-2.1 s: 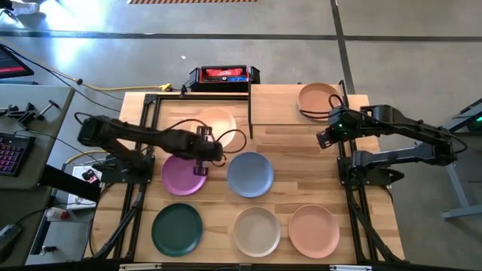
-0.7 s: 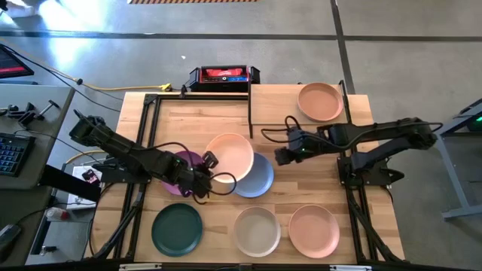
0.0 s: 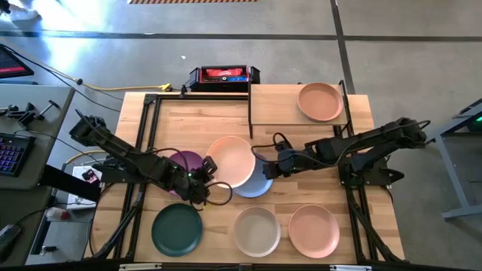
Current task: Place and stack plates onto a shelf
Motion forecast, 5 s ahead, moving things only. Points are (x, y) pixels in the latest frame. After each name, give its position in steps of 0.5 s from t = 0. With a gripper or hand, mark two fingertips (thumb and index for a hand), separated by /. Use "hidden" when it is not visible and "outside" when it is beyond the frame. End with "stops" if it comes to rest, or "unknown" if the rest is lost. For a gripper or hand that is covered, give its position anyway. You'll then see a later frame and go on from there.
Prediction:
light peach plate: (230, 162) (221, 163) (222, 148) (223, 148) (224, 148) (225, 143) (227, 140) (229, 139) (228, 140) (232, 138) (266, 121)
robot's left gripper: (213, 178)/(213, 178) (203, 172)/(203, 172) (203, 158)/(203, 158) (204, 156)/(204, 156) (204, 156)/(204, 156) (204, 156)/(204, 156) (211, 150)/(211, 150) (211, 151)/(211, 151) (213, 151)/(212, 152) (213, 145)/(211, 150) (208, 136)/(208, 142)
robot's right gripper: (264, 172)/(269, 171) (254, 155)/(259, 153) (256, 128)/(262, 126) (249, 139)/(255, 135) (249, 138)/(255, 135) (246, 132)/(252, 128) (247, 137)/(252, 134) (249, 137)/(250, 136) (249, 137)/(249, 137) (252, 136)/(252, 136) (282, 123)/(282, 123)

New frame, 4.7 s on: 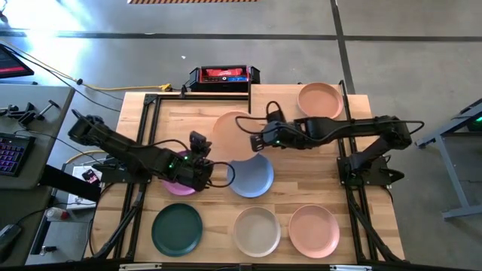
light peach plate: (237, 136) (286, 111) (321, 94) (327, 95) (326, 95) (322, 96) (321, 98) (320, 100) (320, 101) stops
robot's left gripper: (212, 143)/(211, 148) (206, 133)/(207, 138) (205, 124)/(206, 130) (204, 120)/(205, 126) stops
robot's right gripper: (259, 133)/(259, 133) (304, 115)/(304, 115) (345, 103)/(345, 103) (339, 111)/(339, 111) (333, 111)/(334, 111) (329, 112)/(329, 112) (328, 111)/(329, 114) (326, 111)/(327, 115) (325, 114)/(326, 118) (328, 117)/(329, 121) (328, 119)/(329, 123)

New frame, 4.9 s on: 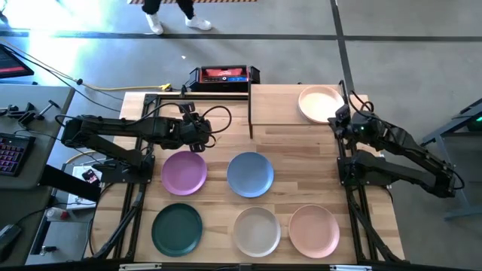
hand on the right: outside outside outside outside outside (290, 9)/(295, 14) (286, 25)/(297, 30) (282, 23)/(286, 28) (283, 45)/(286, 50) (259, 46)/(262, 51) (243, 43)/(246, 47)
robot's left gripper: (202, 117)/(204, 123) (202, 117)/(204, 123) (203, 117)/(204, 123) (202, 117)/(204, 123) (201, 114)/(203, 120) (202, 116)/(204, 122) (207, 136)/(208, 142) (208, 156)/(209, 161) (206, 166)/(208, 172) stops
robot's right gripper: (328, 120)/(329, 124) (325, 119)/(326, 123) (327, 118)/(328, 122) (324, 115)/(325, 119) (317, 122)/(319, 125) (321, 118)/(323, 121) (307, 121)/(308, 124) (288, 150)/(289, 152) (272, 182)/(274, 182) (270, 206)/(273, 202) (270, 212)/(272, 207)

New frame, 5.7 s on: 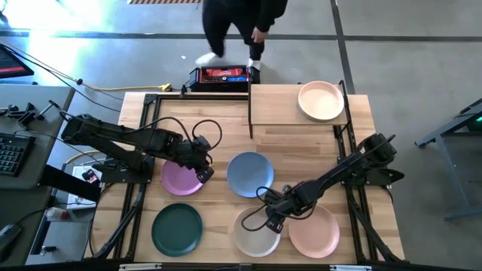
beige plate: (257, 232) (257, 232) (258, 232) (262, 234) (262, 228) (261, 219) (264, 206) (266, 194) (265, 185) (267, 170) (287, 132)
hand on the right: (252, 37)/(255, 42) (180, 40)/(185, 44) (135, 48)/(142, 50) outside outside outside outside outside outside outside outside
robot's right gripper: (272, 215)/(274, 211) (272, 215)/(274, 210) (272, 216)/(274, 212) (273, 214)/(273, 214) (273, 210)/(273, 210) (271, 200)/(271, 200) (281, 188)/(281, 188) (282, 178)/(282, 178) (286, 172)/(286, 172) (286, 165)/(286, 165) (308, 131)/(308, 131)

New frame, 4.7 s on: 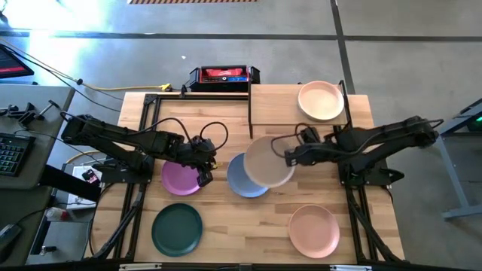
beige plate: (269, 162) (300, 112) (325, 93) (322, 93) (321, 95) (320, 97) (319, 98) stops
robot's right gripper: (292, 154)/(292, 154) (323, 117)/(323, 117) (347, 105)/(347, 105) (343, 105)/(343, 105) (341, 107)/(341, 107) (341, 106)/(341, 106) (340, 107)/(340, 108) stops

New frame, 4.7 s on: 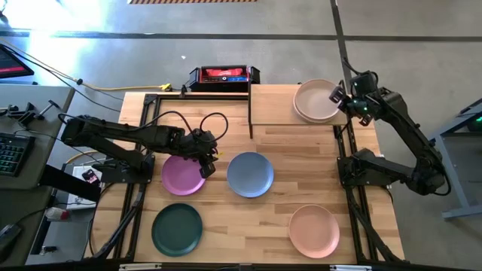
hand on the left: outside outside (59, 51)/(56, 57) (84, 93)/(81, 99) (90, 167)/(89, 178) (89, 170)/(90, 180) (89, 167)/(88, 180) (88, 165)/(87, 179) (88, 163)/(86, 179) (88, 111)/(86, 121) (109, 62)/(105, 69)
robot's right gripper: (339, 108)/(339, 108) (336, 107)/(336, 107) (338, 106)/(338, 106) (337, 107)/(337, 107) (337, 108)/(337, 108) (335, 105)/(340, 108) (337, 108)/(346, 111) stops

